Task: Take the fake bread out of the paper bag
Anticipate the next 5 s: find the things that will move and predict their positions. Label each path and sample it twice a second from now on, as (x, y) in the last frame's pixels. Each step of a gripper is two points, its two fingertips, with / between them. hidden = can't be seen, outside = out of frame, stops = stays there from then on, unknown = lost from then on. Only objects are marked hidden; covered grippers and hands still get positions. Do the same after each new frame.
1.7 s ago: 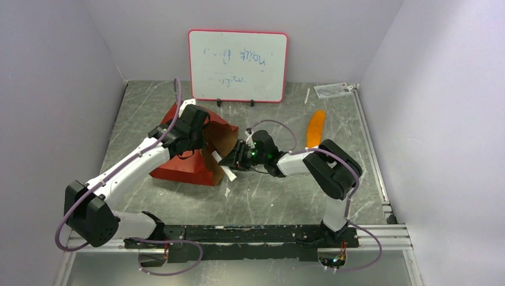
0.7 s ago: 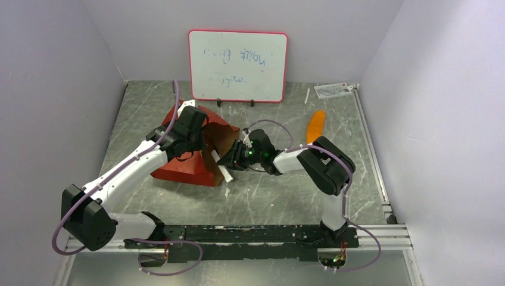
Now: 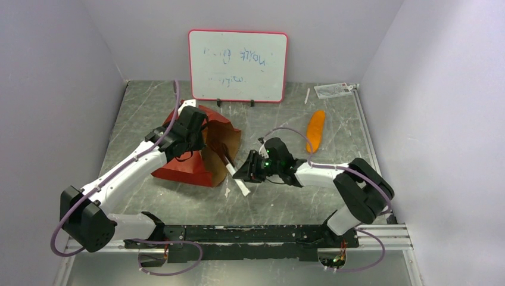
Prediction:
white-handled tongs: (232, 169) (229, 170) (226, 171) (225, 167) (221, 164) (222, 163) (231, 166) (239, 166) (242, 167) stops
robot's right gripper: (234, 177)/(239, 179) (233, 178)/(237, 180) (231, 179)/(235, 181) (230, 173)/(235, 176) (228, 171)/(233, 175) (227, 168)/(230, 170) (239, 173)/(242, 175) (243, 175)/(246, 177) (248, 177)/(253, 178) (244, 177)/(250, 179) (246, 180)/(246, 180)

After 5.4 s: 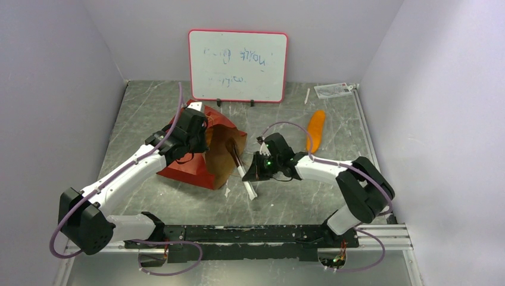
white-handled tongs: (242, 171) (230, 173) (229, 170) (236, 170) (237, 165) (236, 157) (235, 150) (232, 152) (229, 153) (230, 156) (240, 160)
orange fake croissant: (206, 137) (208, 137) (211, 137) (213, 138) (213, 139) (212, 139) (211, 140) hidden hidden hidden (222, 133)
robot's right gripper: (245, 180)/(246, 180) (233, 179)/(237, 181) (233, 176)/(237, 179) (243, 174)/(247, 177) (251, 165)/(255, 168) (247, 158)/(251, 162) (239, 155)/(243, 160) (236, 158)/(240, 163) (232, 159)/(236, 164) (232, 160)/(233, 160) (245, 168)/(246, 169)

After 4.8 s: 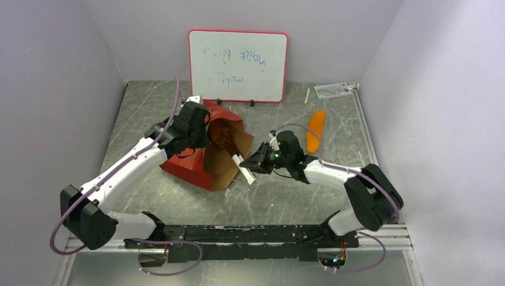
red paper bag: (207, 146) (204, 146) (201, 144) stops
white-handled tongs: (238, 159) (248, 161) (259, 160) (271, 159) (272, 158) (269, 156) (266, 153) (259, 161) (254, 169) stops
orange fake croissant: (220, 134) (227, 131) (233, 129) (250, 125) (259, 128) stops
robot's left gripper: (206, 140)/(207, 140) (210, 136)/(210, 136) (208, 138)/(208, 138) (196, 132)/(196, 132) (194, 135)/(195, 134) (193, 135)/(193, 135) (194, 136)/(194, 136) (195, 135)/(195, 135) (196, 135)/(196, 135) (196, 137)/(196, 137) (195, 139)/(195, 139)
robot's right gripper: (242, 166)/(243, 167) (253, 172)/(254, 173) (268, 169)/(270, 170) (280, 168)/(282, 169) (281, 163)/(284, 165) (272, 158)/(274, 159) (270, 161)/(272, 163) (270, 156)/(273, 162) (266, 156)/(273, 162) (248, 171)/(267, 173) (248, 175)/(268, 175)

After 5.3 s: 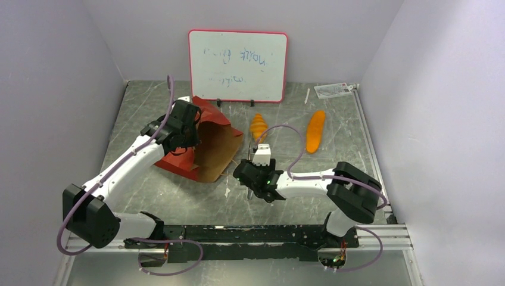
white-handled tongs: (253, 169) (256, 173) (261, 170) (265, 163) (264, 159) (256, 164) (241, 174) (228, 190) (220, 196) stops
robot's right gripper: (246, 174)/(264, 173) (251, 177)/(260, 176) (255, 174)/(264, 174) (264, 171)/(273, 172) (261, 160)/(269, 161) (257, 175)/(263, 174) (243, 183)/(249, 182) (231, 194)/(239, 193) (224, 190)/(232, 190) (222, 212)/(234, 204) (228, 213)/(241, 203)

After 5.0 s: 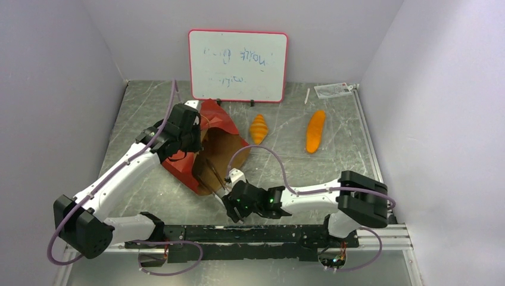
robot's right gripper: (228, 213)/(241, 203) (218, 207)/(227, 198) (217, 200)/(224, 193) (212, 196)/(219, 191) (218, 197)/(224, 192) (214, 198)/(222, 192) (212, 193)/(213, 193) (224, 193)/(224, 193) (227, 187)/(228, 186) (217, 186)/(228, 178) (219, 159)/(233, 153)

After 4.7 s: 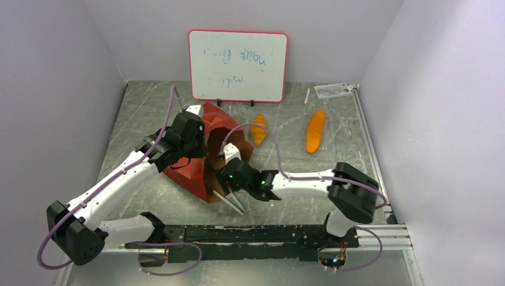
red paper bag: (206, 152) (206, 152) (206, 153) (206, 153) (207, 153) (207, 153) (207, 151) (204, 149) (201, 147) stops
white-handled tongs: (222, 189) (222, 189) (222, 189) (222, 189) (222, 189) (222, 190) (226, 189) (233, 188) (246, 183) (264, 169) (279, 147)
brown fake bread slice: hidden hidden hidden hidden hidden hidden (208, 166) (215, 161) (230, 149) (257, 132) (278, 117)
robot's left gripper: (207, 149)/(208, 149) (208, 150)/(208, 150) (209, 150)/(209, 150) (210, 149)/(210, 149) (210, 149)/(210, 149) (208, 149)/(209, 149) (205, 145)/(205, 145) (202, 141)/(203, 141) (200, 140)/(200, 140) (197, 135)/(197, 135) (200, 139)/(200, 139)
robot's right gripper: (221, 183)/(235, 173) (214, 161)/(234, 151) (216, 190)/(233, 176) (217, 196)/(233, 181) (213, 199)/(227, 185) (218, 191)/(220, 189) (223, 191)/(227, 188) (231, 190)/(237, 186) (243, 183)/(250, 180) (263, 168)/(271, 167) (276, 149)/(283, 149)

